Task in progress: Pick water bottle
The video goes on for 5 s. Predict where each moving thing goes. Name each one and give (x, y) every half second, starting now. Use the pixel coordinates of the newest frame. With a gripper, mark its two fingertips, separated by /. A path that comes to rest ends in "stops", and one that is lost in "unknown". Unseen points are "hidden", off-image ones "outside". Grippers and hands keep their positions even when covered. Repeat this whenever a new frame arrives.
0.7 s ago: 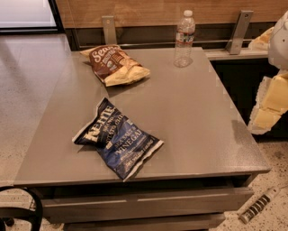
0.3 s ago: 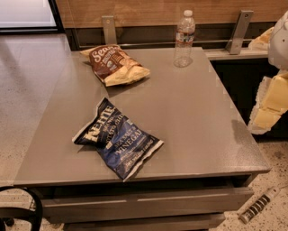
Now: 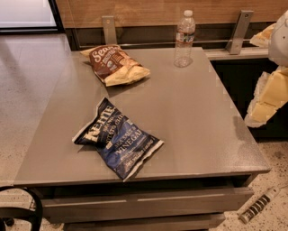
robot gripper: (252, 124)/(252, 42) (241, 96)/(262, 24) (227, 76)/(258, 16) (213, 65)/(247, 16) (205, 63)/(239, 23) (198, 61)/(231, 27) (193, 57)/(225, 27) (187, 53)/(219, 27) (180, 49)/(212, 25) (173, 45)/(205, 23) (172, 41)/(197, 24)

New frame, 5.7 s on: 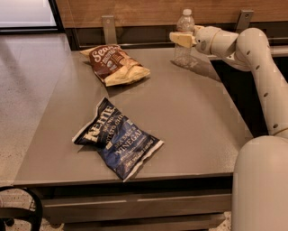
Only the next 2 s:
clear plastic water bottle: (184, 39) (183, 39) (182, 37) (191, 25) (201, 14)
robot gripper: (171, 37)/(186, 28) (172, 36)/(182, 29) (172, 34)/(181, 28) (179, 22)/(189, 16) (189, 11)/(199, 5)

